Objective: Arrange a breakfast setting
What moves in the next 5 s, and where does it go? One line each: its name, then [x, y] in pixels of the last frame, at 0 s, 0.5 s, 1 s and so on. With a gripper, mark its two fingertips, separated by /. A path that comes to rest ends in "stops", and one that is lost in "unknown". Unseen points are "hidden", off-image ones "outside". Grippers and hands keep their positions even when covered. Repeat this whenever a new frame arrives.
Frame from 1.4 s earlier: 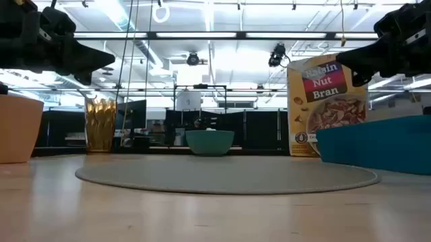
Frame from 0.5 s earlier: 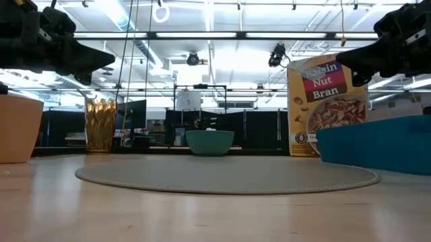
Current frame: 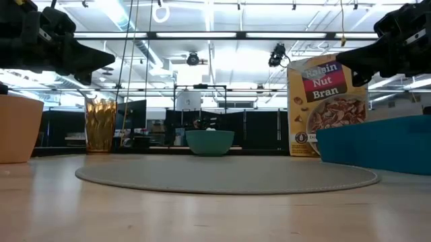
green bowl: [209, 143] [209, 143] [209, 143] [209, 143] [209, 143] [209, 143] [209, 143] [209, 143] [209, 143] [209, 143] [212, 130]
robot's left gripper: [114, 59]/[113, 58] [114, 59]/[113, 59] [114, 60]/[113, 59] [114, 59]/[113, 58] [114, 51]/[113, 50] [114, 37]/[113, 36] [112, 26]/[111, 25] [111, 24]/[110, 23] [111, 25]/[111, 23] [111, 23]/[110, 21] outside
robot's right gripper: [336, 58]/[335, 59] [336, 58]/[335, 59] [336, 58]/[335, 59] [336, 58]/[335, 59] [336, 58]/[335, 59] [332, 47]/[331, 49] [319, 26]/[318, 28] [246, 6]/[246, 8] [207, 54]/[207, 55] [204, 113]/[208, 112] [209, 140]/[210, 138]

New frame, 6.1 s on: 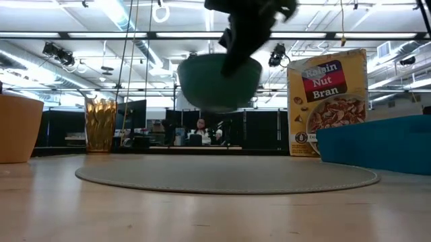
green bowl: [220, 83] [233, 132] [220, 139] [233, 133] [238, 140] stops
round gray placemat: [227, 173] [227, 173] [205, 169] [230, 169] stops
robot's right gripper: [228, 76]/[227, 76] [250, 129]/[250, 129] [234, 139]/[233, 139] [242, 124]/[242, 124] [245, 138]/[244, 137] [242, 135]/[239, 134] [259, 90]/[247, 88] [252, 37]/[243, 36] outside outside outside

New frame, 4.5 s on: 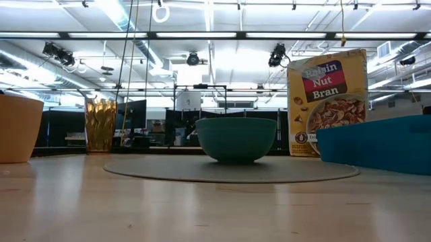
red plate: hidden hidden hidden [40, 59] [105, 97] [143, 129] [142, 144] [141, 157] stops
robot's left gripper: outside outside outside outside [31, 76]/[26, 76] [73, 127]/[70, 127] [91, 129]/[74, 130] [100, 69]/[76, 62] outside outside outside
robot's right gripper: outside outside outside outside outside outside [379, 5]/[372, 18] [341, 10]/[344, 22] [410, 80]/[370, 79] [383, 125]/[361, 123] [369, 139]/[357, 137]

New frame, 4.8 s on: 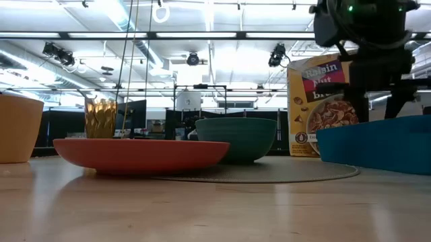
red-yellow apple: hidden hidden hidden hidden [298, 58] [208, 75] [189, 117] [188, 124] [188, 132] [188, 138] [187, 138]
robot's right gripper: [381, 139]/[366, 138] [369, 144]/[360, 143] [363, 146]/[362, 146] [355, 93]/[354, 93] [281, 26]/[281, 26] [201, 56]/[201, 56] [187, 101]/[187, 101] [188, 112]/[188, 112] [187, 119]/[187, 119] [186, 117]/[188, 118] [179, 101]/[184, 104]

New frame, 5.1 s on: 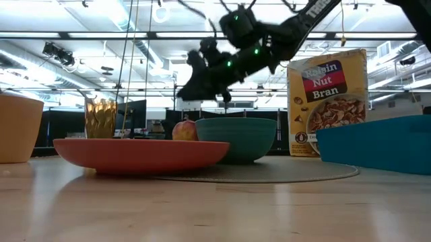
orange cup: [9, 128] [9, 128] [9, 128] [9, 128] [9, 128] [12, 124] [29, 96] [75, 49] [87, 43] [99, 37] [109, 33]
robot's left gripper: outside outside [16, 30]/[12, 20] [20, 82]/[22, 81] [14, 105]/[15, 107] [19, 106]/[19, 106] [32, 65]/[32, 65] [70, 17]/[69, 17] [71, 5]/[70, 5] [85, 0]/outside [98, 3]/[97, 2]
robot's right gripper: [178, 92]/[184, 95] [196, 2]/[199, 11] outside outside outside outside outside outside/[165, 3] [118, 2]/[133, 35] outside/[113, 30] outside/[113, 34]

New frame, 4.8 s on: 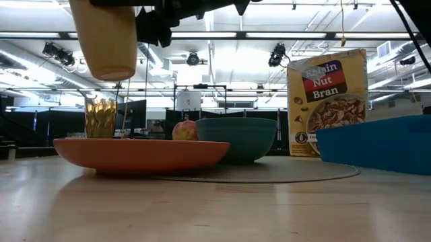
orange cup: [106, 33] [115, 32] [130, 32] [157, 33] [183, 34] [238, 72] [259, 109] [258, 128] [256, 136] [258, 131] [260, 133]
robot's left gripper: [91, 1]/[90, 1] [101, 4]/[100, 3] [104, 5]/[102, 4] outside outside outside outside outside outside outside outside
robot's right gripper: outside/[112, 30] outside/[114, 34] [101, 4]/[113, 31] [110, 10]/[123, 34] [169, 17]/[181, 34] [229, 64]/[240, 73] [249, 102]/[256, 109] [243, 118]/[249, 124] [244, 125]/[250, 128] [246, 118]/[252, 122] [248, 111]/[253, 118]

